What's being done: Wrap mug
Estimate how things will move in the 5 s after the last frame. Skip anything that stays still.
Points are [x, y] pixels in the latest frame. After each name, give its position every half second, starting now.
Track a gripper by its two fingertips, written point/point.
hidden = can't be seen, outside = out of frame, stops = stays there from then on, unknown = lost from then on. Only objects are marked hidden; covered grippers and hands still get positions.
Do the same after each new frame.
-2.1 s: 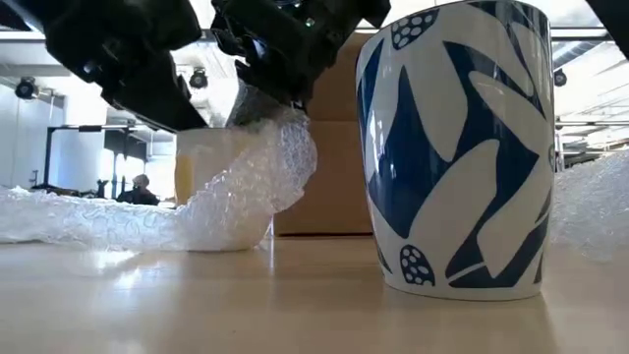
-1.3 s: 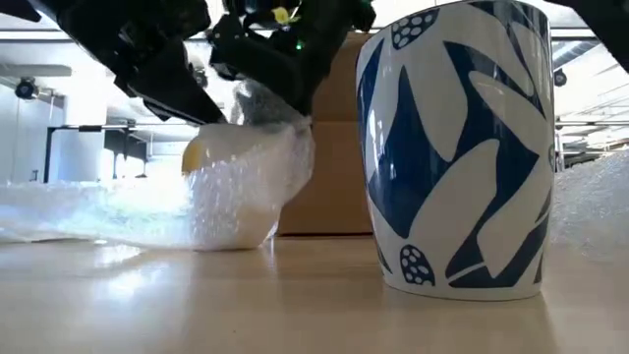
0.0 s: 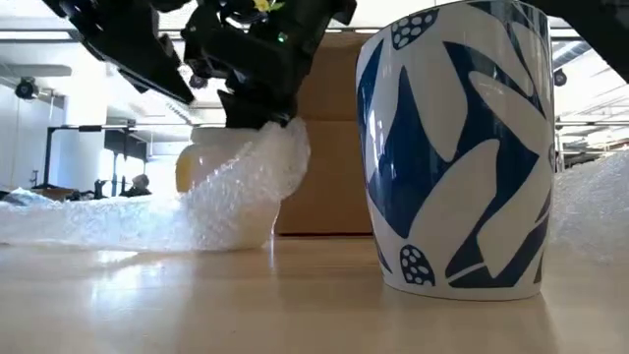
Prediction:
bubble wrap sheet: [177, 201] [175, 201] [175, 201] [170, 202] [140, 143] [189, 155] [179, 155] [181, 138] [187, 141] stops
left gripper: [194, 101]/[187, 104] [93, 121]/[121, 79] [20, 199]/[32, 184] [15, 210]/[31, 202] [147, 75]/[159, 53] [201, 126]/[222, 120] [197, 128]/[221, 120] [201, 90]/[225, 72] [140, 29]/[162, 17] [150, 74]/[179, 57] [172, 110]/[193, 96]
right gripper: [230, 140]/[252, 142] [278, 75]/[288, 69] [362, 82]/[376, 81] [339, 148]/[349, 150] [283, 135]/[292, 138] [278, 124]/[288, 131] [227, 124]/[242, 128] [244, 128]/[265, 138] [250, 130]/[269, 140] [253, 131]/[272, 140] [233, 89]/[247, 98]

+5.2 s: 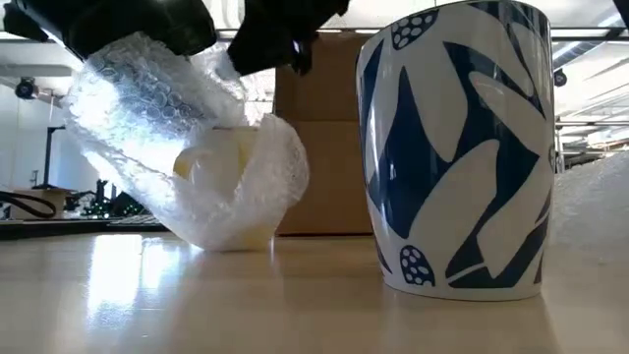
white and yellow mug: [230, 189] [235, 189] [240, 189] [243, 189] [236, 187] [235, 187] [237, 187] [238, 187] [236, 187] [245, 187] [248, 187]
bubble wrap sheet: [189, 146] [208, 147] [214, 148] [213, 148] [201, 147] [204, 148] [224, 160] [238, 174] [236, 178] [244, 184] [247, 184]
left gripper: [182, 124]/[199, 112] [202, 119]/[218, 107] [183, 94]/[199, 82] [201, 130]/[217, 120] [180, 136]/[201, 123] [148, 119]/[177, 88] [179, 110]/[189, 93] [217, 118]/[202, 127] [213, 128]/[196, 139] [226, 112]/[216, 117] [227, 115]/[216, 122]
right gripper: [222, 69]/[235, 77] [256, 132]/[275, 139] [261, 131]/[280, 139] [252, 119]/[273, 129] [234, 99]/[254, 110] [248, 125]/[267, 133] [254, 130]/[274, 139] [252, 116]/[268, 124] [242, 108]/[255, 112] [241, 130]/[261, 136] [248, 125]/[265, 127]

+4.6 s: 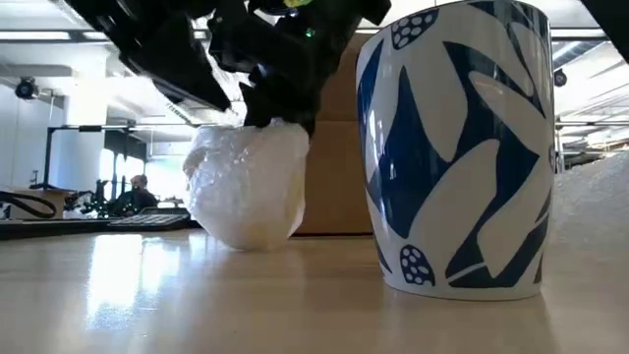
white and yellow mug: [248, 187] [248, 187] [249, 188] [251, 187] [252, 187] [253, 187] [257, 187] [266, 188] [268, 189] [251, 189] [226, 189]
bubble wrap sheet: [247, 185] [247, 184] [247, 182] [249, 182] [251, 180] [250, 180] [256, 181] [267, 182] [269, 185] [251, 186] [225, 186]
left gripper: [230, 107]/[222, 111] [227, 115]/[215, 123] [224, 124]/[208, 136] [228, 127]/[208, 141] [228, 122]/[208, 139] [221, 125]/[204, 141] [225, 128]/[206, 142] [236, 129]/[213, 140] [226, 135]/[215, 139] [213, 135]/[204, 138] [198, 134]/[189, 137]
right gripper: [244, 132]/[265, 138] [249, 124]/[265, 126] [254, 116]/[265, 115] [255, 123]/[269, 123] [260, 127]/[280, 129] [240, 135]/[254, 132] [242, 137]/[253, 132] [266, 130]/[277, 129] [264, 134]/[282, 136] [249, 137]/[269, 140] [228, 139]/[250, 141]

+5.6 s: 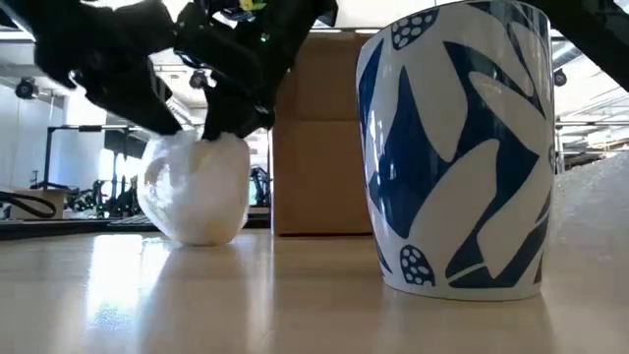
white and yellow mug: [198, 189] [197, 190] [195, 191] [164, 172] [163, 183] stops
bubble wrap sheet: [195, 187] [203, 189] [209, 191] [179, 168] [176, 176] stops
left gripper: [182, 132]/[171, 137] [189, 146]/[186, 143] [195, 160]/[200, 147] [161, 120]/[180, 112] [161, 112]/[192, 106] [150, 116]/[195, 96] [154, 116]/[198, 88] [179, 109]/[203, 85] [194, 110]/[210, 75] [164, 126]/[220, 105] [185, 102]/[211, 62]
right gripper: [204, 142]/[228, 143] [220, 144]/[241, 148] [231, 147]/[251, 156] [232, 161]/[251, 169] [244, 133]/[263, 145] [249, 125]/[262, 134] [258, 127]/[267, 132] [273, 132]/[281, 136] [284, 137]/[292, 140] stops

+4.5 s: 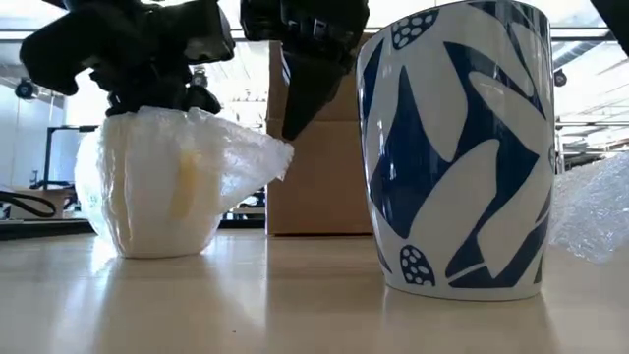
white and yellow mug: [159, 184] [159, 184] [159, 184] [159, 184] [169, 171] [182, 154] [195, 138] hidden hidden hidden hidden
bubble wrap sheet: [175, 179] [178, 178] [179, 178] [179, 178] [189, 167] [202, 154] [214, 141] hidden hidden hidden hidden
left gripper: [162, 128]/[220, 108] [183, 103]/[211, 65] [122, 102]/[152, 74] [87, 113]/[127, 90] [83, 115]/[124, 92] [84, 116]/[124, 92] [85, 116]/[124, 92] [86, 116]/[126, 91] [86, 115]/[128, 90] [89, 114]/[130, 88] [90, 112]/[131, 87]
right gripper: [283, 137]/[292, 140] [281, 135]/[289, 139] [209, 58]/[281, 64] [217, 14]/[243, 17] [211, 40]/[237, 35] [195, 79]/[241, 67] [180, 119]/[246, 98] [245, 80]/[287, 70] [311, 41]/[329, 41] [317, 103]/[338, 103] [314, 84]/[341, 83]

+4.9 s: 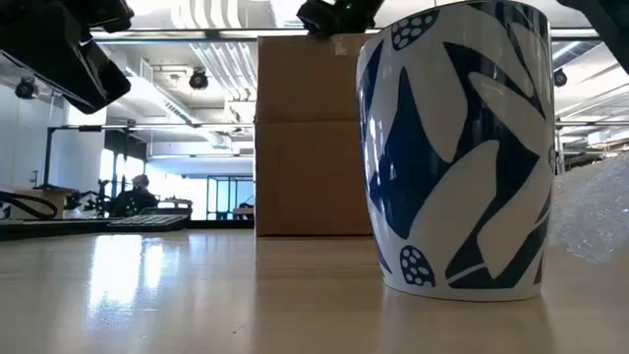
bubble wrap sheet: [592, 206] [592, 206] [592, 210] [592, 213] [592, 216] [530, 185] [469, 154] [431, 140] [418, 145] [390, 149] [389, 158]
left gripper: [89, 113]/[131, 88] [94, 110]/[135, 83] [101, 109]/[141, 80] [107, 108]/[146, 78] [113, 106]/[152, 76] [156, 83]/[160, 75] [199, 59]/[167, 75] [232, 50]/[175, 76] [222, 20]/[167, 54] [205, 9]/[178, 16] [213, 15]/[174, 25]
right gripper: [310, 103]/[332, 103] [331, 8]/[378, 3] [424, 68]/[461, 64] [516, 129]/[543, 124] [608, 190]/[625, 185] [489, 127]/[502, 126] [370, 65]/[379, 67] [292, 35]/[299, 39] [264, 57]/[271, 62] [188, 53]/[195, 61] [285, 52]/[301, 58]

